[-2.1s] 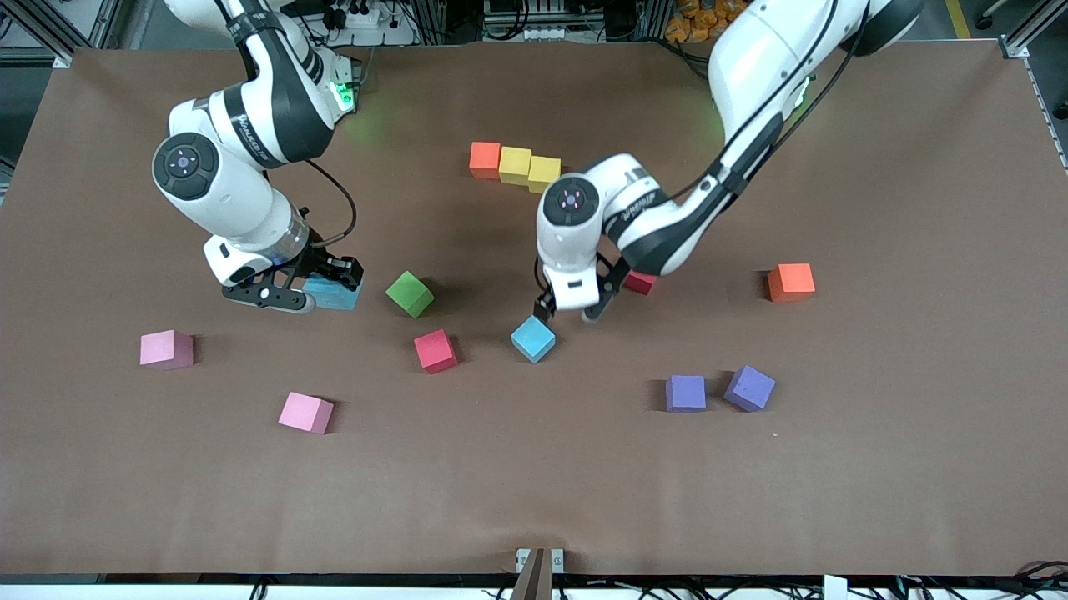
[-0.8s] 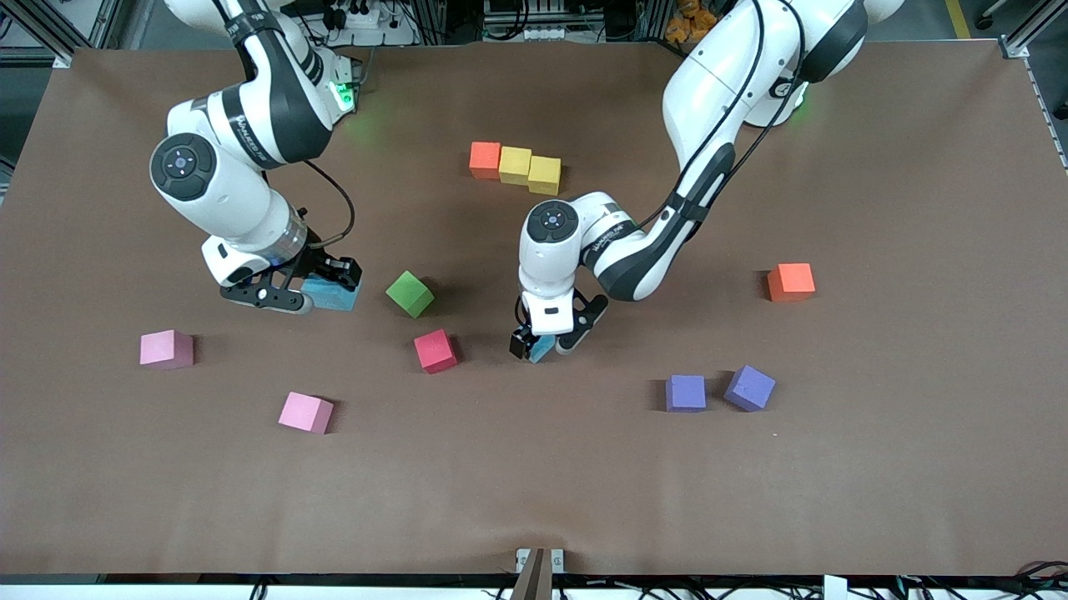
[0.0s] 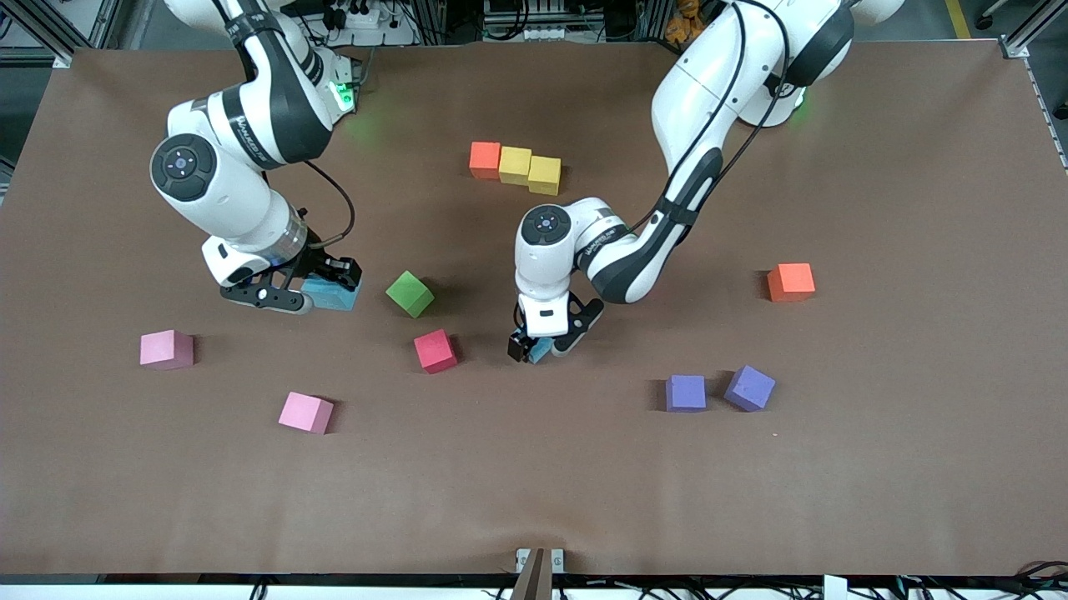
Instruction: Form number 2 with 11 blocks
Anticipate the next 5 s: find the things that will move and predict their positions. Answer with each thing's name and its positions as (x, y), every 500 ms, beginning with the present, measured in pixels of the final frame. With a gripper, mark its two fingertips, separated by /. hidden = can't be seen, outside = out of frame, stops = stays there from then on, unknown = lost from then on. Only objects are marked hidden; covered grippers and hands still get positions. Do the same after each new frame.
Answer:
light blue cube: (334, 290) (335, 289) (383, 270) (383, 244) (367, 227) (363, 228) stops
light blue cube: (532, 338) (532, 338) hidden hidden (532, 230) (538, 218) (542, 207) (542, 202) (541, 199) stops
robot's left gripper: (524, 358)/(551, 329) (527, 355)/(546, 337) (519, 329)/(541, 314) (520, 282)/(544, 271) (518, 232)/(543, 226) (524, 224)/(549, 221) (531, 211)/(556, 210) (528, 207)/(553, 206) (527, 204)/(552, 203) stops
robot's right gripper: (321, 281)/(352, 286) (322, 281)/(352, 286) (372, 267)/(400, 271) (378, 235)/(406, 237) (356, 221)/(384, 223) stops

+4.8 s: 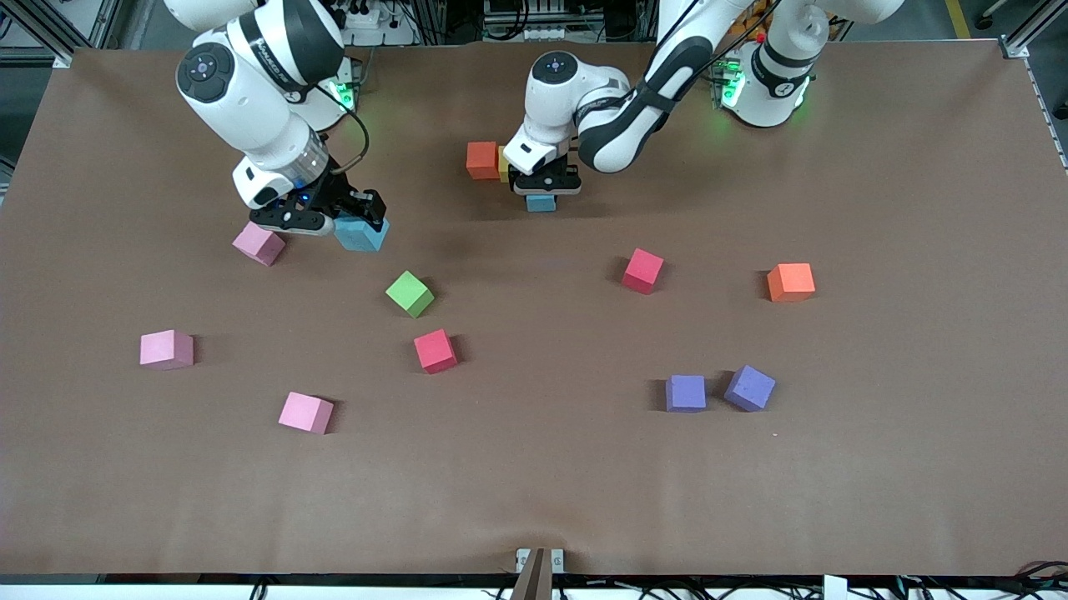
light blue cube: (360, 232) (359, 233) (377, 236) (397, 239) (419, 242) (462, 244) (503, 242) (537, 236) (544, 230) (544, 224) (544, 220)
robot's left gripper: (527, 199)/(552, 199) (519, 197)/(558, 197) (518, 211)/(560, 210) (578, 260)/(618, 247) (620, 275)/(653, 248) (633, 285)/(654, 250) (641, 285)/(659, 251) (637, 288)/(654, 253) (634, 285)/(651, 251) (635, 283)/(647, 257) (638, 285)/(646, 262)
robot's right gripper: (352, 225)/(379, 228) (350, 226)/(377, 229) (350, 227)/(378, 230) (358, 233)/(385, 236) (409, 238)/(436, 237) (447, 240)/(474, 239) (496, 242)/(522, 239) (524, 232)/(549, 228) (529, 227)/(554, 223) (529, 221)/(553, 217) (528, 218)/(553, 214)

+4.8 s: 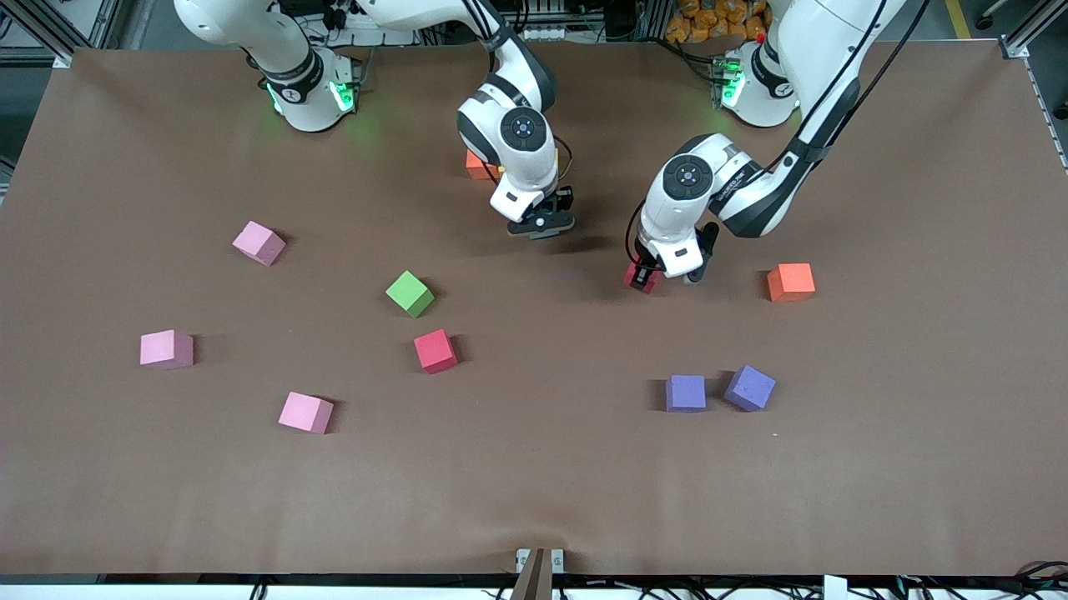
red cube: (644, 272) (644, 273) (647, 275) (645, 275) (640, 272) (634, 268) (625, 260) (599, 244) (547, 220) (515, 212) (514, 211)
robot's left gripper: (637, 283)/(646, 260) (639, 286)/(647, 263) (642, 288)/(650, 264) (640, 289)/(647, 264) (635, 285)/(643, 260) (632, 282)/(639, 256) (626, 275)/(632, 249) (595, 256)/(599, 229) (541, 231)/(544, 204) (508, 221)/(510, 195) (507, 222)/(506, 196)
robot's right gripper: (528, 218)/(553, 214) (528, 218)/(552, 215) (524, 217)/(555, 214) (523, 216)/(557, 213) (525, 215)/(560, 212) (527, 212)/(564, 209) (513, 204)/(552, 201) (441, 212)/(486, 212) (338, 251)/(389, 253) (261, 301)/(309, 312) (265, 341)/(309, 355)

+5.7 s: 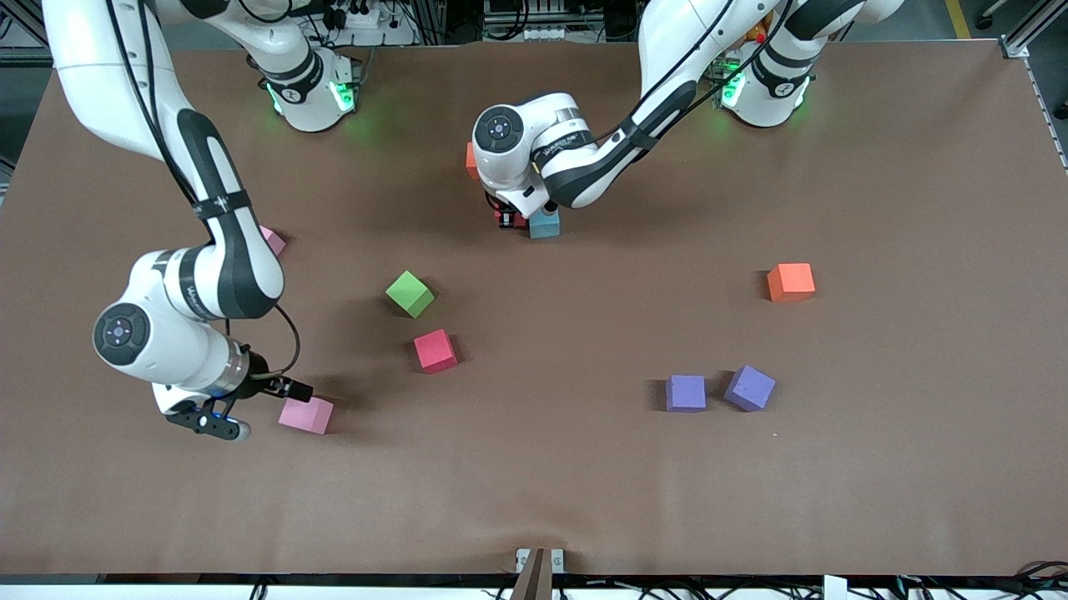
pink cube: (305, 413) (305, 413) (305, 413) (305, 413) (305, 413) (306, 413) (306, 401) (305, 380) (304, 359) (363, 307) (428, 253)
robot's left gripper: (508, 221)/(509, 195) (511, 223)/(511, 198) (513, 225)/(513, 200) (513, 227)/(514, 202) (512, 233)/(514, 194) (511, 236)/(512, 197) (515, 232)/(517, 192) (516, 226)/(518, 186) (553, 264)/(552, 221) (630, 327)/(623, 282) (672, 358)/(669, 310)
robot's right gripper: (263, 384)/(306, 396) (261, 399)/(303, 411) (261, 408)/(302, 421) (271, 410)/(312, 423) (275, 409)/(317, 421) (286, 406)/(325, 418) (293, 409)/(321, 417) (280, 407)/(309, 415) (283, 363)/(315, 362) (337, 307)/(367, 292) (410, 259)/(432, 237)

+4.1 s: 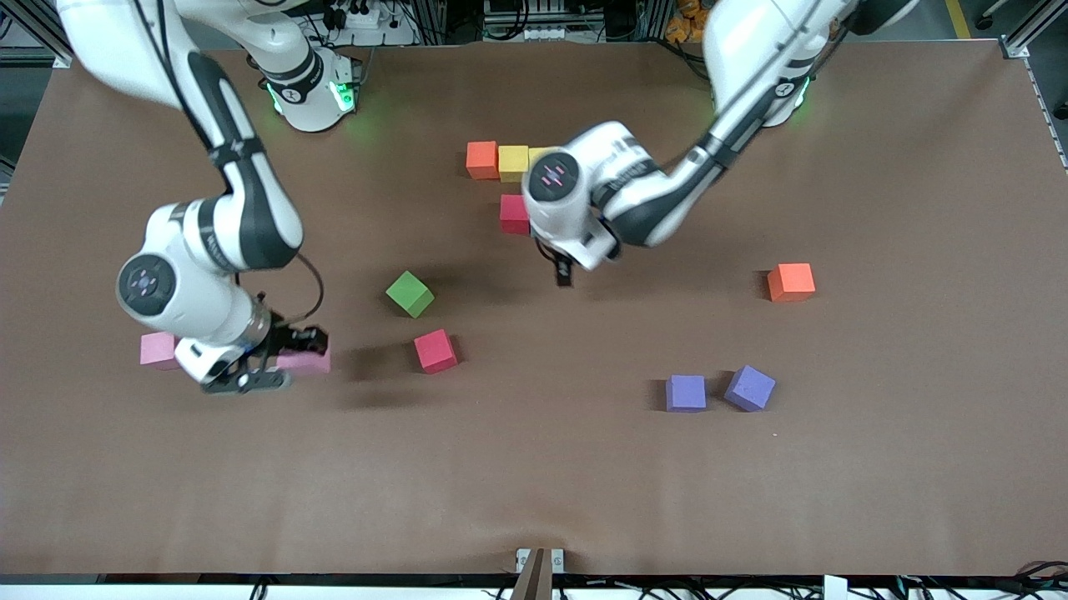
pink cube: (304, 355) (376, 295) (432, 250) (453, 233) (474, 217) (479, 213) stops
robot's left gripper: (567, 277)/(565, 234) (643, 337)/(636, 291) (677, 361)/(674, 313) (701, 376)/(700, 327) (698, 374)/(701, 325) (694, 371)/(698, 324) (697, 370)/(703, 323) (712, 372)/(721, 325) (738, 382)/(753, 336) (765, 382)/(800, 344) (788, 381)/(835, 356)
robot's right gripper: (290, 352)/(322, 348) (354, 295)/(382, 279) (412, 256)/(434, 234) (442, 237)/(455, 213) (468, 226)/(474, 202) (473, 226)/(477, 202) (480, 223)/(482, 199) stops

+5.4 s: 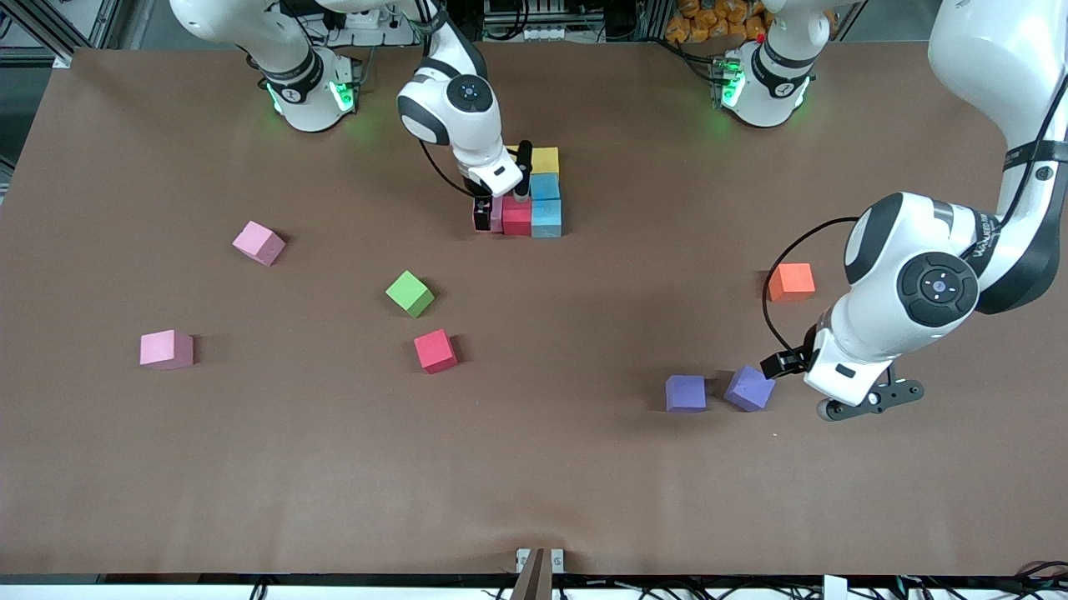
robot's left gripper: (775, 374)/(828, 359) (781, 372)/(835, 364) (743, 388)/(792, 383) (738, 397)/(786, 387) (748, 398)/(797, 393) (755, 394)/(806, 399) (755, 386)/(805, 397) (733, 376)/(779, 399) (731, 388)/(780, 396) (731, 398)/(779, 390) (737, 408)/(774, 380)
robot's right gripper: (485, 228)/(489, 194) (486, 224)/(489, 188) (479, 223)/(484, 187) (441, 243)/(461, 208) (393, 282)/(428, 253) (389, 310)/(420, 278) (387, 315)/(416, 281) (388, 314)/(416, 281) (388, 313)/(417, 281) stops

